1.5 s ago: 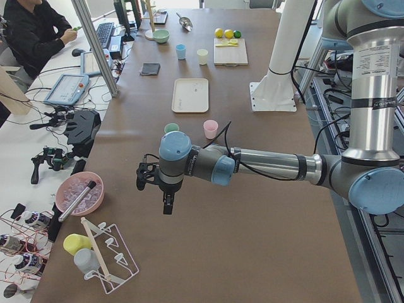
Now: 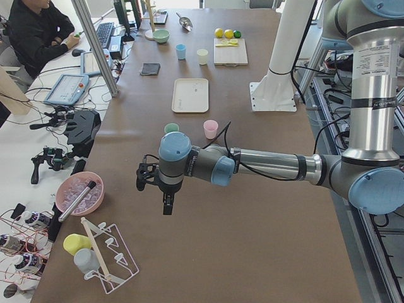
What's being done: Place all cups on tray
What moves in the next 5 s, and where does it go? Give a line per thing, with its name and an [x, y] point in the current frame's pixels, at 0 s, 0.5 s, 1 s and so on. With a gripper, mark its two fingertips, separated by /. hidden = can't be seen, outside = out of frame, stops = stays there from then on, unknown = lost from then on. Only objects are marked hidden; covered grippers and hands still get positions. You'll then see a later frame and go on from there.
pink cup: [211, 129] [211, 129] [211, 129] [211, 129] [211, 129] [211, 129] [211, 129] [211, 129] [211, 129] [211, 128] [208, 113]
robot's left gripper: [167, 211]/[169, 189] [167, 211]/[169, 189] [167, 210]/[168, 188] [162, 192]/[166, 171] [163, 167]/[170, 149] [178, 143]/[180, 127] [200, 133]/[201, 119] [206, 133]/[207, 120] [208, 137]/[209, 125] [210, 136]/[211, 130] [210, 129]/[210, 128]

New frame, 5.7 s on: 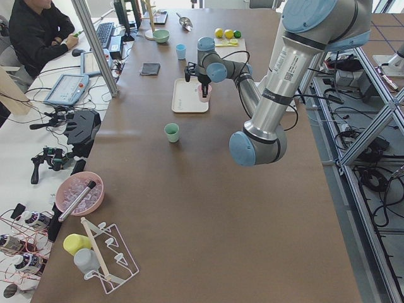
pink cup: [205, 93] [201, 95] [200, 96] stops
pale yellow cup: hidden hidden hidden hidden hidden hidden hidden [203, 57] [202, 57] [198, 61] [193, 65]
robot's left gripper: [205, 98]/[205, 97] [202, 98]/[202, 98] [200, 101]/[200, 101] [199, 102]/[199, 101] [198, 101]/[198, 92] [194, 100]/[195, 89] [189, 99]/[192, 88] [183, 102]/[188, 91] [177, 103]/[182, 91] [167, 111]/[174, 99] [159, 122]/[168, 111]
robot's right gripper: [195, 9]/[197, 4] [194, 15]/[197, 10] [195, 17]/[198, 13] [196, 20]/[199, 16] [196, 29]/[200, 24] [199, 44]/[203, 37] [201, 52]/[204, 45] [203, 55]/[206, 49] [205, 54]/[205, 54] [200, 54]/[201, 54] [195, 61]/[196, 61]

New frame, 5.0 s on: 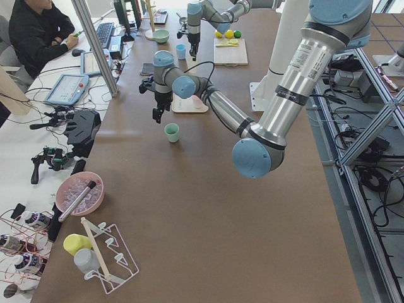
green cup: [172, 133] [172, 133] [172, 133] [172, 133] [172, 133] [172, 133] [172, 133] [172, 133] [177, 118] [182, 104] [185, 94]
pale yellow cup: [193, 65] [195, 71] [198, 76] stops
robot's left gripper: [159, 122]/[168, 111] [153, 129]/[162, 117] [151, 132]/[161, 121] [149, 136]/[159, 124] [156, 135]/[164, 123] [165, 139]/[172, 127] [165, 142]/[171, 132] [169, 136]/[170, 135] [168, 113]/[168, 112] [182, 96]/[182, 95] [184, 97]/[184, 96]
robot's right gripper: [195, 61]/[196, 61] [198, 68]/[198, 68] [199, 72]/[199, 72] [200, 75]/[201, 75] [196, 75]/[199, 71] [189, 67]/[195, 61] [186, 62]/[192, 56] [184, 54]/[190, 48] [185, 46]/[189, 40] [184, 41]/[188, 35] [184, 40]/[187, 34]

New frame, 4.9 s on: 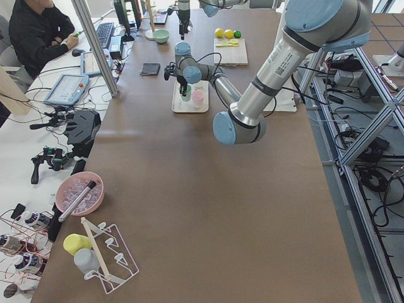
green cup: [186, 93] [183, 96] [180, 99] stops
blue cup: hidden hidden hidden hidden hidden hidden hidden [175, 49] [176, 56] [177, 66] [179, 76]
robot's left gripper: [184, 96]/[185, 96] [181, 99]/[181, 98] [179, 100]/[179, 100] [177, 102]/[180, 93] [175, 101]/[178, 90] [173, 101]/[176, 90] [171, 101]/[174, 90] [164, 99]/[168, 87] [153, 115]/[160, 102] [145, 133]/[152, 119] [144, 146]/[150, 131]
robot's right gripper: [184, 40]/[187, 34] [184, 40]/[187, 33] [183, 39]/[186, 33] [181, 37]/[184, 31] [181, 42]/[183, 35] [182, 49]/[184, 42] [183, 51]/[185, 47] [180, 46]/[180, 46] [177, 49]/[177, 49] [180, 60]/[180, 60] [181, 72]/[181, 72]

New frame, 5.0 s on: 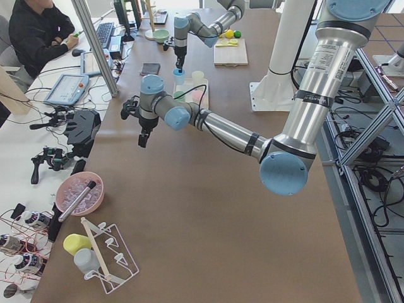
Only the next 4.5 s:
robot's left gripper: [144, 146]/[150, 131] [143, 148]/[150, 133] [143, 149]/[149, 134] [144, 161]/[152, 145] [151, 176]/[156, 157] [158, 191]/[162, 170] [172, 213]/[171, 191] [180, 222]/[178, 199] [178, 221]/[177, 198] [177, 220]/[175, 197]
robot's right gripper: [181, 72]/[181, 72] [183, 77]/[183, 76] [177, 66]/[180, 62] [177, 40]/[181, 35] [186, 18]/[188, 13] [197, 8]/[198, 4] [199, 5]/[200, 1] stops

